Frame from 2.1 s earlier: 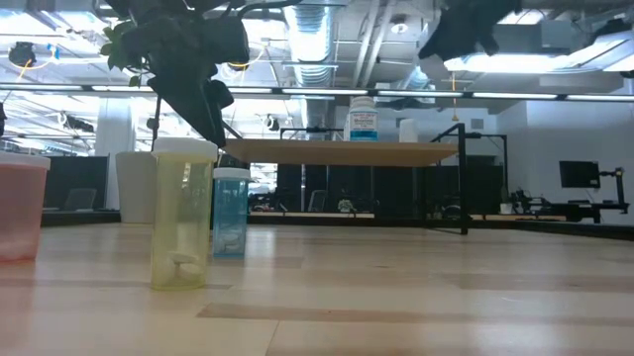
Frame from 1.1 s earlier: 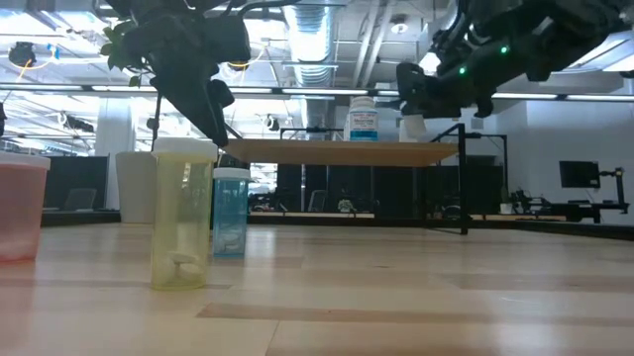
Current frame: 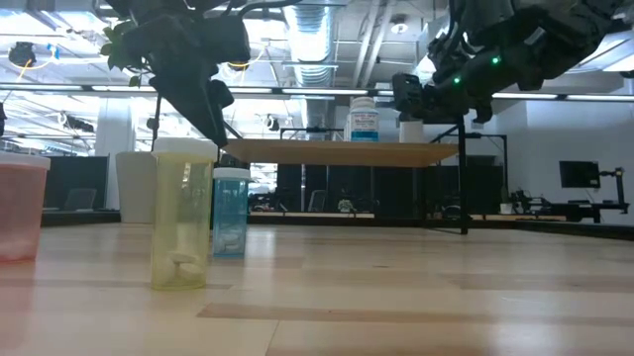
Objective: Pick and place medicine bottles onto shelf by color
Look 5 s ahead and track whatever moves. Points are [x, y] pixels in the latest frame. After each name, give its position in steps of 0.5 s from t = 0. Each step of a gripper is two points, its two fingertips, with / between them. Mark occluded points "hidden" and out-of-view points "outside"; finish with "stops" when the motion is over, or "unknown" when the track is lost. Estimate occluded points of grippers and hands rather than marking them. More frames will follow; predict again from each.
blue pill bottle: [230, 213] [230, 213] [230, 213] [230, 213] [230, 213] [230, 213] [230, 213] [230, 213] [260, 153] [309, 80] [295, 101]
robot's left gripper: [222, 145]/[212, 138] [221, 145]/[211, 138] [214, 142]/[204, 130] [208, 113]/[189, 99] [218, 189]/[198, 185] [234, 199]/[213, 194] [250, 189]/[230, 182] [249, 188]/[236, 184] [272, 122]/[267, 114] [312, 63]/[314, 60] [291, 91]/[294, 90]
robot's right gripper: [400, 117]/[419, 120] [404, 83]/[423, 88] outside/[430, 13] outside/[479, 7] outside/[491, 9] outside/[497, 8] outside/[500, 13] stops

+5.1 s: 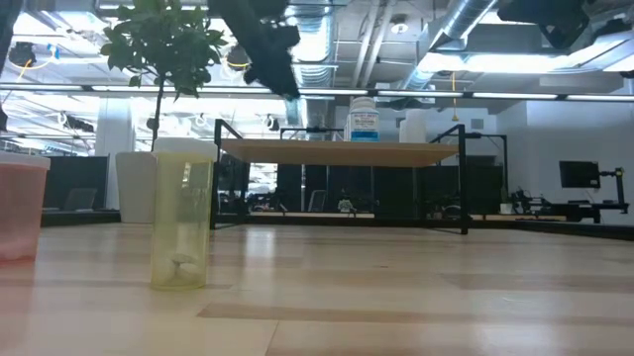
blue pill bottle: [292, 106] [300, 129] [299, 134] stops
robot's left gripper: [292, 101]/[295, 99] [303, 120]/[307, 118] [301, 129]/[305, 127] [304, 126]/[311, 123] [307, 84]/[311, 75] [211, 85]/[200, 69] [82, 131]/[57, 114] outside [6, 193]/outside [72, 179]/outside [58, 178]/outside

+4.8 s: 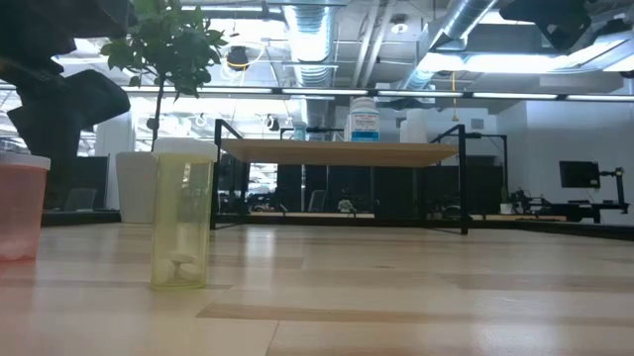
pink pill bottle: [16, 208] [14, 207] [78, 185] [187, 148] [295, 111] [306, 114] [294, 125] [296, 128] stops
robot's left gripper: [60, 181]/outside [42, 177]/outside [81, 146]/[56, 137] [279, 80]/[278, 74] [316, 87]/[320, 83] [299, 104]/[303, 101] [293, 116]/[298, 113] [299, 120]/[304, 117] [297, 122]/[305, 118] [295, 117]/[305, 111] [297, 71]/[303, 54]

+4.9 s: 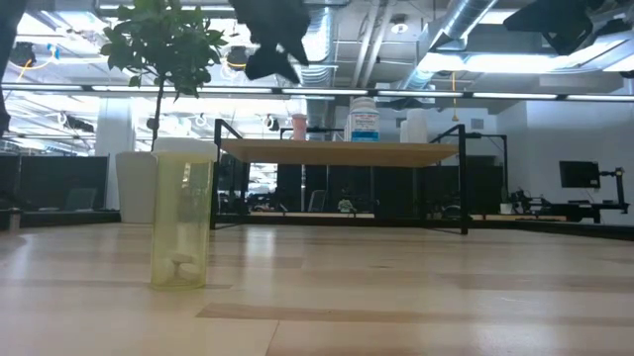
yellow pill bottle: [182, 214] [182, 214] [182, 214] [182, 214] [182, 214] [182, 214] [182, 214] [182, 214] [188, 214] [267, 142] [317, 93]
robot's left gripper: [297, 83]/[305, 69] [253, 29]/outside [147, 84]/[117, 49] [131, 184]/[93, 162] [150, 220]/[85, 200] [203, 193]/[149, 177] [218, 177]/[162, 151] [220, 175]/[166, 148] [211, 171]/[175, 154] [255, 134]/[249, 119] [335, 57]/[341, 48]

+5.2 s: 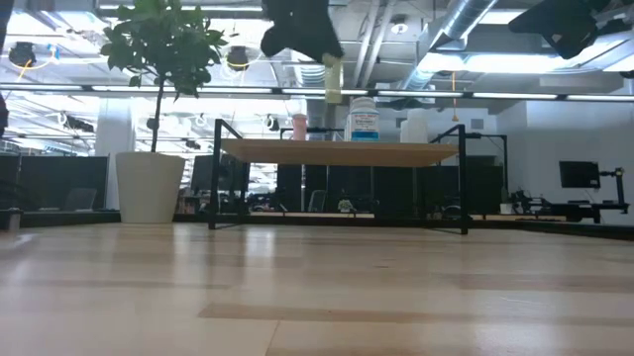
yellow pill bottle: [333, 78] [304, 110] [300, 118] [302, 120] [299, 124] stops
robot's left gripper: [332, 65]/[337, 59] [300, 104]/[305, 100] [303, 106]/[308, 103] [304, 108]/[309, 105] [300, 110]/[305, 108] [300, 110]/[305, 108] [298, 111]/[306, 107] [299, 110]/[309, 106] [301, 69]/[310, 62] [258, 73]/[260, 66] [233, 16]/[229, 3]
robot's right gripper: outside/[511, 27] outside/[511, 27] outside/[511, 27] outside/[511, 27] outside/[513, 26] outside/[513, 26] outside/[513, 26] outside/[513, 26] outside/[513, 26] outside/[497, 26] outside

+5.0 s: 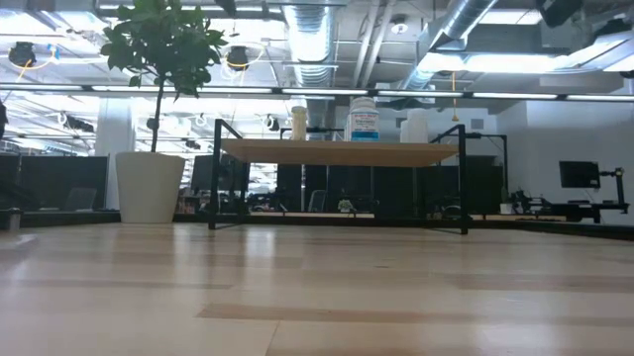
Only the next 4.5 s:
robot's left gripper: [233, 16]/[229, 3] [205, 2]/outside [181, 58]/[179, 42] [186, 63]/[180, 45] [175, 56]/[164, 37] [168, 57]/[155, 38] [168, 59]/[155, 38] [168, 60]/[155, 39] [168, 65]/[155, 44] [167, 85]/[154, 67]
robot's right gripper: outside outside outside/[491, 8] outside/[505, 12] [549, 13]/[524, 40] [547, 32]/[522, 56] [543, 51]/[517, 73] [528, 59]/[505, 76] [508, 81]/[491, 96] [503, 87]/[488, 100]

